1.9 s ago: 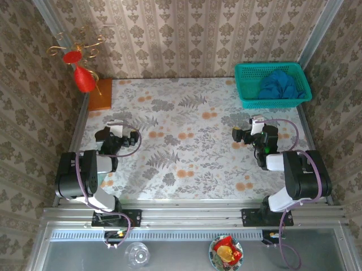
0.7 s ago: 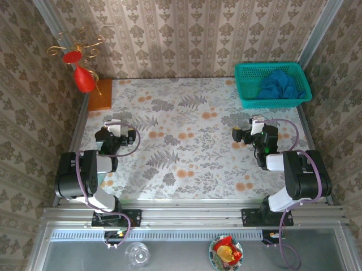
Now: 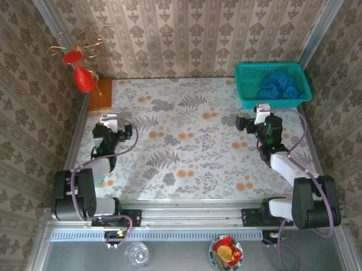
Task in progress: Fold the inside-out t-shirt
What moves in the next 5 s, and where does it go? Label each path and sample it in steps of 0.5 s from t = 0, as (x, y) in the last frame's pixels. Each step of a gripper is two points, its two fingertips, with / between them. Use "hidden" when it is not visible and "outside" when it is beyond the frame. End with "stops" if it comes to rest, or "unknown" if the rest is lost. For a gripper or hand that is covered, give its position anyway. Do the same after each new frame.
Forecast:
blue t-shirt: (280, 88) (280, 88) (280, 88) (280, 88) (280, 88) (272, 88) (252, 87) (229, 90) (203, 111) (217, 125) (217, 125)
robot's left gripper: (107, 122)/(127, 123) (107, 115)/(129, 114) (116, 124)/(136, 125) (119, 130)/(139, 132) (119, 131)/(139, 134) (122, 133)/(141, 137) (120, 130)/(140, 135) (119, 126)/(140, 133) (123, 123)/(143, 130) (134, 128)/(152, 132) (160, 136)/(173, 137)
robot's right gripper: (240, 115)/(260, 113) (260, 90)/(276, 94) (269, 87)/(277, 91) (271, 84)/(280, 88) (273, 85)/(278, 87) (275, 84)/(275, 84) (273, 48)/(273, 48) (238, 40)/(239, 40) (207, 64)/(207, 64) (238, 107)/(245, 110) (215, 143)/(220, 143)

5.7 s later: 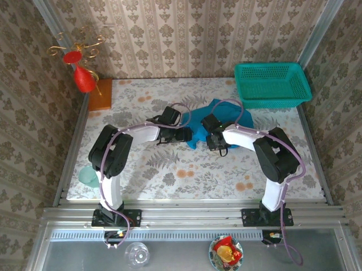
blue t-shirt: (217, 125) (215, 122) (214, 118) (208, 126) (200, 141) (198, 141) (198, 141) (202, 141) (214, 138) (221, 127) (229, 116)
robot's left gripper: (179, 138)/(189, 137) (183, 136)/(184, 136) (161, 104)/(161, 104) (133, 98)/(133, 98) (145, 133)/(151, 133) (140, 138)/(149, 136) (147, 142)/(155, 139) (154, 141)/(154, 141) (137, 108)/(137, 108) (145, 108)/(150, 107) (154, 117)/(160, 117)
robot's right gripper: (216, 145)/(219, 145) (221, 136)/(221, 136) (247, 111)/(247, 111) (264, 104)/(265, 104) (242, 138)/(248, 140) (232, 160)/(243, 162) (232, 157)/(233, 157) (237, 138)/(238, 139) (261, 111)/(261, 112) (259, 85)/(260, 85) (253, 47)/(253, 47)

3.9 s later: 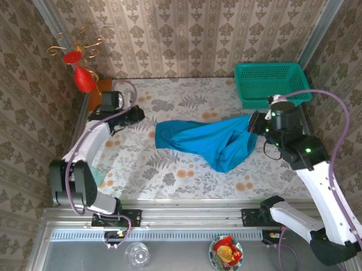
blue t-shirt: (212, 140) (220, 129) (227, 119) (234, 114) (237, 136) (239, 145) (239, 145) (219, 141) (194, 130) (165, 107) (182, 131)
robot's left gripper: (144, 115)/(145, 115) (136, 102)/(139, 101) (155, 118)/(161, 117) (151, 117)/(159, 117) (174, 134)/(182, 133) (192, 136)/(200, 138) (190, 137)/(190, 137) (121, 101)/(122, 101) (115, 107)/(115, 107) (120, 87)/(120, 87) (198, 142)/(200, 145)
robot's right gripper: (253, 116)/(254, 117) (266, 94)/(266, 94) (248, 51)/(248, 51) (277, 76)/(278, 76) (278, 116)/(278, 116) (271, 117)/(272, 117) (269, 118)/(270, 118) (284, 113)/(284, 113) (261, 101)/(262, 101) (227, 62)/(229, 63) (229, 76)/(235, 79)

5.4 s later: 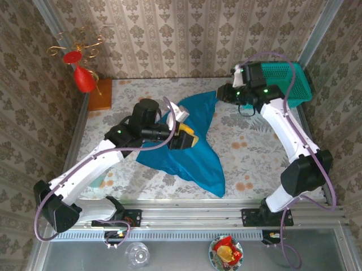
blue t-shirt: (184, 145) (184, 145) (184, 145) (189, 144) (191, 143) (192, 143) (194, 142) (193, 142) (192, 141) (191, 139) (190, 137)
robot's left gripper: (193, 133)/(197, 139) (141, 116)/(148, 116) (138, 124)/(146, 123) (156, 130)/(164, 133) (178, 145)/(188, 155) (182, 141)/(189, 148) (200, 122)/(200, 122) (192, 125)/(193, 126) (186, 125)/(187, 126) (180, 127)/(180, 127) (174, 124)/(175, 125)
robot's right gripper: (218, 94)/(223, 96) (197, 151)/(201, 150) (187, 172)/(193, 169) (199, 157)/(199, 157) (203, 146)/(203, 146) (204, 144)/(204, 145) (222, 134)/(223, 134) (207, 154)/(209, 154) (190, 159)/(190, 159) (183, 137)/(186, 138) (180, 137)/(188, 137)

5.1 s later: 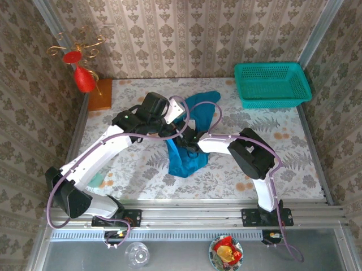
blue t-shirt: (190, 136) (187, 145) (176, 145) (181, 145) (186, 146) (189, 146) (188, 144) (187, 142) (189, 143) (190, 144) (191, 145)
robot's left gripper: (173, 124)/(173, 125) (164, 117)/(165, 117) (149, 116)/(149, 116) (123, 125)/(123, 125) (137, 122)/(138, 122) (138, 120)/(139, 120) (139, 121)/(139, 121) (142, 118)/(143, 118) (145, 122)/(145, 122) (139, 118)/(140, 118) (139, 124)/(139, 124)
robot's right gripper: (182, 137)/(188, 138) (180, 137)/(180, 137) (201, 126)/(202, 125) (273, 131)/(274, 131) (238, 140)/(247, 142) (185, 151)/(196, 146) (188, 148)/(189, 148) (207, 117)/(208, 117) (218, 113)/(224, 113) (180, 145)/(185, 144) (174, 148)/(178, 147)

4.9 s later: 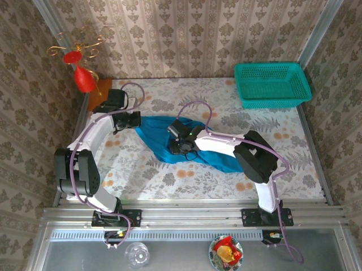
blue t-shirt: (191, 145) (191, 145) (191, 145) (189, 144) (191, 146) (189, 148) (190, 148) (192, 148) (198, 148) (204, 148) (204, 148)
robot's left gripper: (139, 122)/(139, 122) (139, 126)/(140, 126) (138, 127)/(139, 127) (132, 124)/(133, 124) (132, 126)/(133, 126) (136, 137)/(136, 136) (136, 137)/(137, 136) (133, 140)/(138, 138) (142, 145)/(149, 142) (146, 151)/(157, 150) (142, 154)/(151, 154)
robot's right gripper: (175, 149)/(178, 149) (165, 143)/(174, 142) (179, 143)/(179, 143) (209, 120)/(209, 120) (245, 122)/(246, 122) (244, 152)/(252, 154) (224, 156)/(233, 156) (248, 140)/(248, 140) (256, 140)/(256, 140) stops

